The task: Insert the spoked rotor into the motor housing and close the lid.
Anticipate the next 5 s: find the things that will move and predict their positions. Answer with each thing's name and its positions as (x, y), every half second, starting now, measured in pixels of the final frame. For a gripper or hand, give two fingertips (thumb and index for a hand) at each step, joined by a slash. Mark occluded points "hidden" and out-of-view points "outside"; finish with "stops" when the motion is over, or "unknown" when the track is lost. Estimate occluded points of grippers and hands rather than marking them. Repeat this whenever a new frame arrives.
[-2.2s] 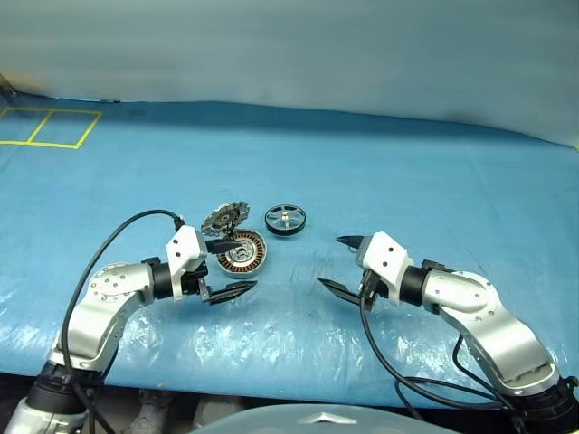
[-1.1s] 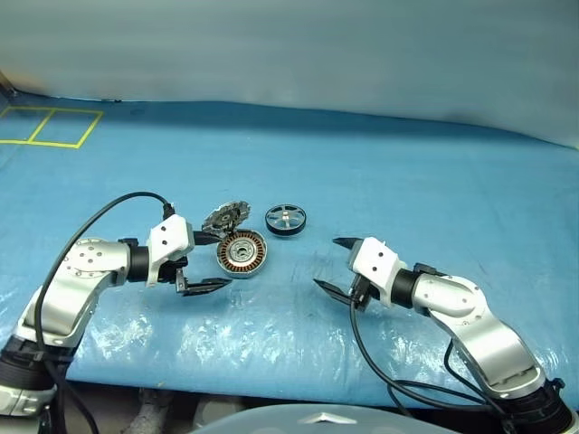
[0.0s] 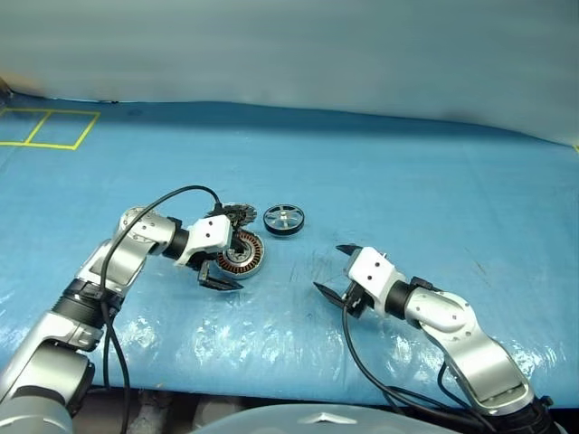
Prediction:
motor housing with copper coils: (241, 253) (241, 253) (242, 253) (242, 252) (249, 261) (256, 272) (264, 278) (271, 276) stops
round metal lid: (232, 217) (231, 216) (232, 216) (233, 215) (239, 224) (242, 238) (258, 239) (277, 239) stops
left gripper: (244, 250)/(244, 288) (246, 251)/(241, 289) (246, 250)/(240, 289) (247, 250)/(239, 289) (253, 258)/(245, 292) (259, 270)/(250, 298) (266, 276)/(255, 302) (274, 271)/(260, 298) (268, 259)/(263, 294) (258, 258)/(265, 293) (252, 265)/(265, 294)
right gripper: (335, 247)/(313, 282) (337, 246)/(314, 281) (337, 246)/(314, 281) (337, 246)/(315, 281) (336, 248)/(313, 283) (338, 249)/(315, 285) (345, 253)/(322, 288) (348, 256)/(324, 290) (356, 245)/(327, 273) (365, 237)/(332, 260) (369, 240)/(336, 258)

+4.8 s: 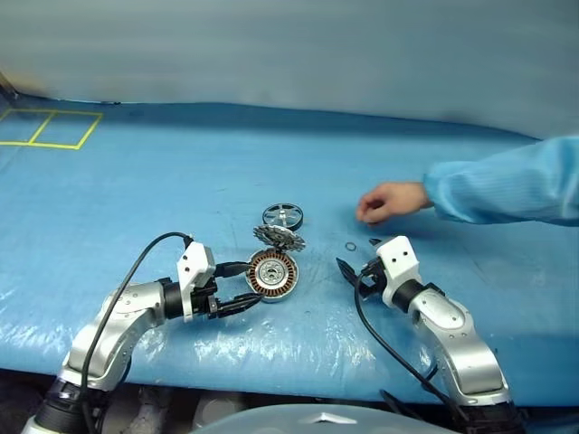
small metal ring: (350, 246) (351, 243) (240, 223) (228, 268) (230, 268) (230, 268) (227, 267) (227, 268) (269, 270) (277, 274) (280, 273)
left gripper: (252, 266)/(265, 295) (252, 263)/(264, 293) (247, 254)/(259, 284) (230, 248)/(244, 276) (221, 250)/(239, 273) (229, 246)/(247, 268) (233, 259)/(239, 268) (231, 262)/(237, 271) (270, 264)/(274, 277) (280, 267)/(281, 280) (286, 265)/(289, 278)
right gripper: (369, 240)/(336, 258) (370, 241)/(337, 259) (366, 241)/(336, 262) (362, 241)/(332, 263) (357, 241)/(328, 265) (360, 243)/(330, 266) (362, 243)/(331, 266) (359, 240)/(329, 264) (351, 256)/(324, 283) (334, 271)/(308, 307) (331, 276)/(307, 313)
human hand: (365, 220)/(357, 218) (353, 246)/(341, 239) (242, 217)/(236, 212) (230, 227)/(220, 227) outside outside outside outside outside outside outside

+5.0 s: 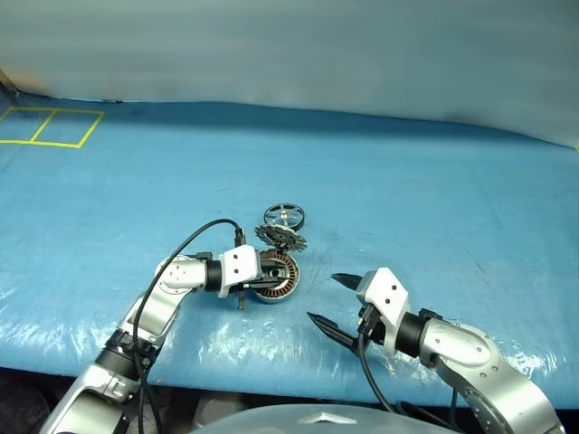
left gripper: (286, 265)/(289, 278) (281, 264)/(284, 277) (282, 265)/(283, 280) (283, 261)/(284, 280) (276, 260)/(277, 289) (262, 269)/(268, 297) (250, 273)/(259, 297) (238, 275)/(252, 297) (239, 272)/(253, 294) (241, 265)/(254, 288) (234, 259)/(247, 280)
right gripper: (331, 276)/(307, 313) (334, 274)/(308, 310) (333, 269)/(309, 305) (334, 271)/(309, 307) (328, 268)/(307, 301) (316, 266)/(301, 291) (288, 267)/(281, 282) (261, 271)/(261, 276) (269, 267)/(269, 272) (278, 255)/(279, 259) (333, 225)/(331, 229)

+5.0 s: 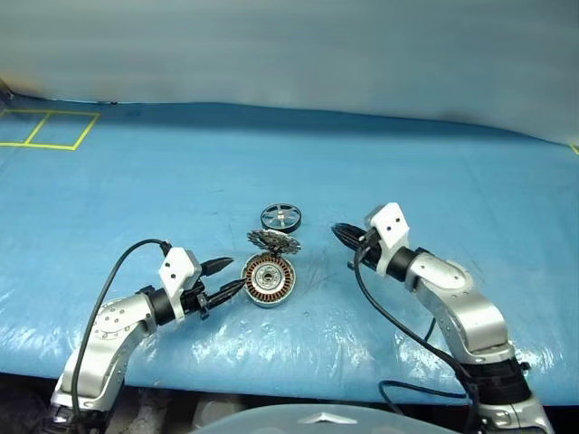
spoked rotor: (283, 219) (283, 219) (278, 219) (278, 220) (278, 222) (275, 224) (277, 225) (279, 225) (301, 223) (328, 220) (356, 225)
left gripper: (234, 259)/(247, 280) (217, 254)/(232, 272) (223, 253)/(236, 271) (225, 257)/(239, 276) (228, 266)/(242, 285) (231, 260)/(245, 281) (233, 260)/(248, 281) (234, 260)/(249, 280) (236, 259)/(250, 279) (238, 258)/(252, 277) (242, 257)/(256, 276)
right gripper: (333, 225)/(331, 229) (280, 221)/(279, 225) (299, 192)/(291, 203) (285, 191)/(282, 212) (276, 208)/(280, 231) (275, 199)/(281, 226) (274, 208)/(282, 233) (274, 213)/(283, 237) (297, 213)/(303, 235) (326, 212)/(328, 232) (356, 218)/(353, 238)

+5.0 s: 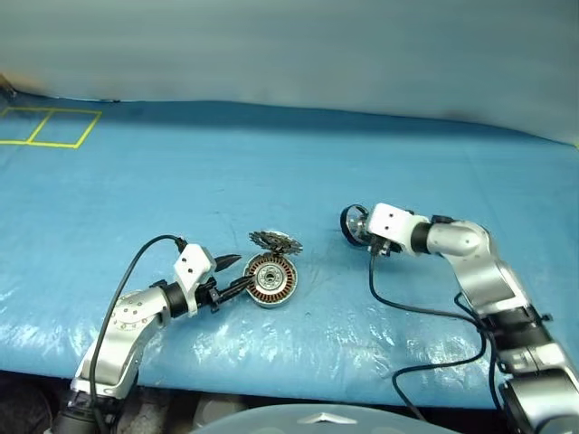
spoked rotor: (356, 225) (338, 266) (311, 271) (284, 272) (279, 272) (274, 273) (270, 273) stops
left gripper: (242, 257)/(256, 276) (248, 260)/(259, 282) (248, 269)/(258, 292) (247, 274)/(256, 298) (246, 272)/(255, 295) (244, 269)/(254, 293) (239, 273)/(249, 295) (223, 269)/(235, 290) (230, 270)/(242, 291) (235, 268)/(247, 289) (236, 267)/(247, 288)
right gripper: (356, 218)/(353, 238) (345, 258)/(337, 280) (318, 262)/(313, 286) (290, 263)/(288, 286) (288, 260)/(284, 286) (286, 256)/(279, 286) (284, 253)/(276, 287) (285, 247)/(276, 281) (276, 247)/(269, 282) (266, 262)/(268, 267) (262, 261)/(264, 266)

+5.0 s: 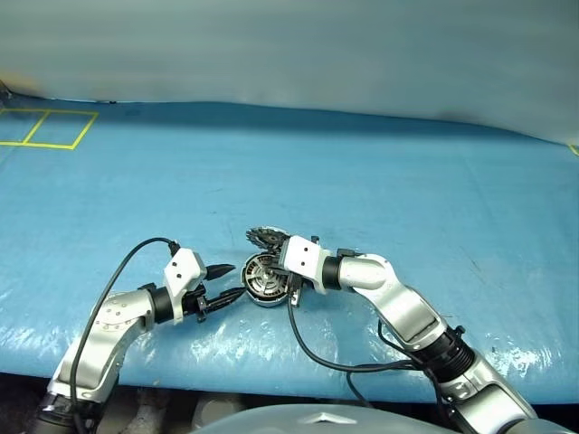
round metal lid: (272, 240) (272, 241) (273, 240) (275, 240) (275, 247) (274, 269) (274, 277) (271, 276) (271, 276) stops
left gripper: (236, 267)/(247, 288) (238, 265)/(250, 286) (235, 250)/(249, 269) (237, 211)/(250, 221) (282, 208)/(283, 211) (293, 257)/(294, 261) (296, 274)/(295, 278) (273, 264)/(273, 268) (241, 271)/(242, 275) (239, 274)/(239, 277) (243, 269)/(244, 271)
right gripper: (261, 261)/(263, 266) (259, 261)/(259, 265) (273, 268)/(274, 271) (314, 270)/(314, 273) (330, 285)/(330, 288) (335, 286)/(334, 288) (335, 269)/(331, 275) (311, 252)/(300, 271) (281, 254)/(268, 291) (269, 256)/(258, 288) (265, 254)/(254, 284)

